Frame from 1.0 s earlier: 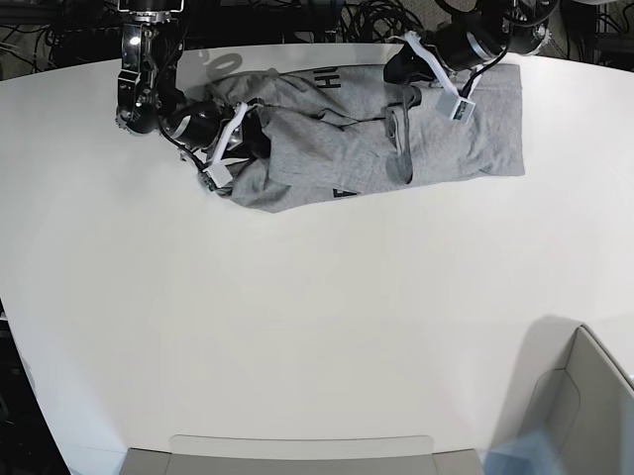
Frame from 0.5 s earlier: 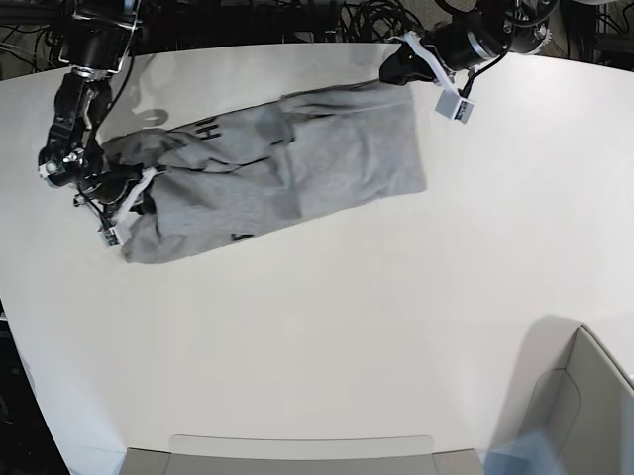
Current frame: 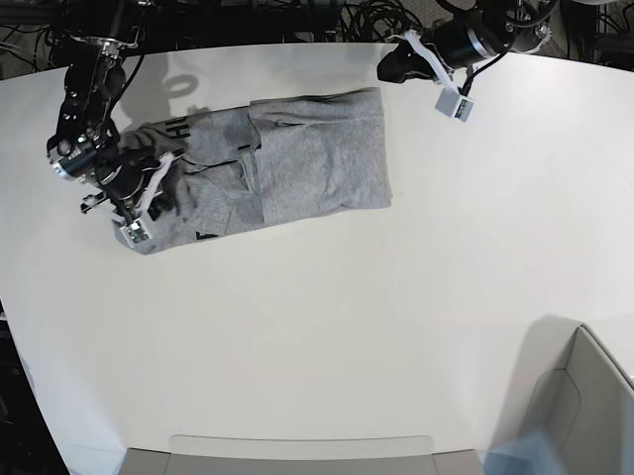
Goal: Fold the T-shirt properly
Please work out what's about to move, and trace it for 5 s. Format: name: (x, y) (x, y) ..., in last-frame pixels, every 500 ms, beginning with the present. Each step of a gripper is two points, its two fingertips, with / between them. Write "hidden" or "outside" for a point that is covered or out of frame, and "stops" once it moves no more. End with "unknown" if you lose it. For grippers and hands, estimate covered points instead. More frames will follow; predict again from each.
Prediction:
gray T-shirt with black lettering: (260, 166) (284, 165) (295, 166) (297, 166) (298, 166) (299, 165) (299, 164) (299, 164) (301, 166) (305, 171) (351, 218)
robot's left gripper: (376, 58)/(376, 58) (377, 60)/(377, 60) (378, 62)/(377, 62) (378, 70)/(377, 70) (378, 66)/(377, 65) (378, 68)/(378, 67) (377, 76)/(377, 75) (378, 76)/(378, 76) (330, 108)/(329, 108) (328, 83)/(328, 82) (426, 220)/(426, 220)
robot's right gripper: (157, 206)/(153, 208) (266, 197)/(263, 201) (331, 194)/(329, 198) (350, 211)/(344, 219) (250, 197)/(249, 197) (356, 136)/(356, 137) (292, 214)/(292, 215) (388, 241)/(387, 241) (224, 273)/(224, 273) (210, 176)/(210, 177) (260, 169)/(260, 169)

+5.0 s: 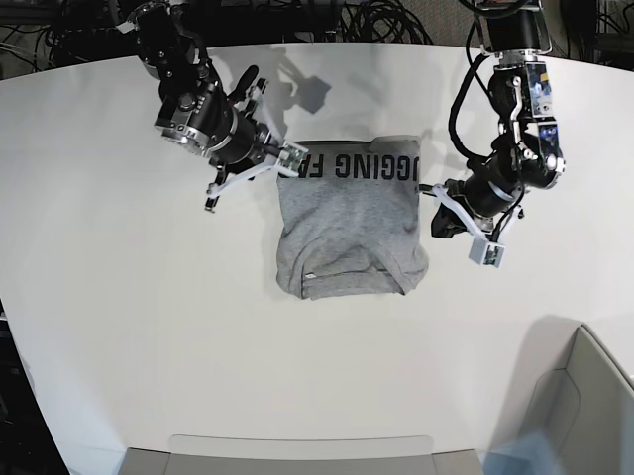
gray T-shirt with black lettering: (351, 218) (351, 218) (424, 227) (499, 234) (505, 226) stops
robot's left gripper: (426, 220)/(426, 220) (345, 207)/(345, 207) (343, 202)/(343, 201) (488, 201)/(488, 201) (536, 245)/(536, 245) (499, 53)/(498, 53) outside outside outside outside outside
robot's right gripper: (260, 169)/(260, 169) (152, 201)/(152, 201) (158, 162)/(158, 163) (172, 167)/(171, 167) (173, 190)/(173, 190) (188, 60)/(188, 60) outside outside outside outside outside

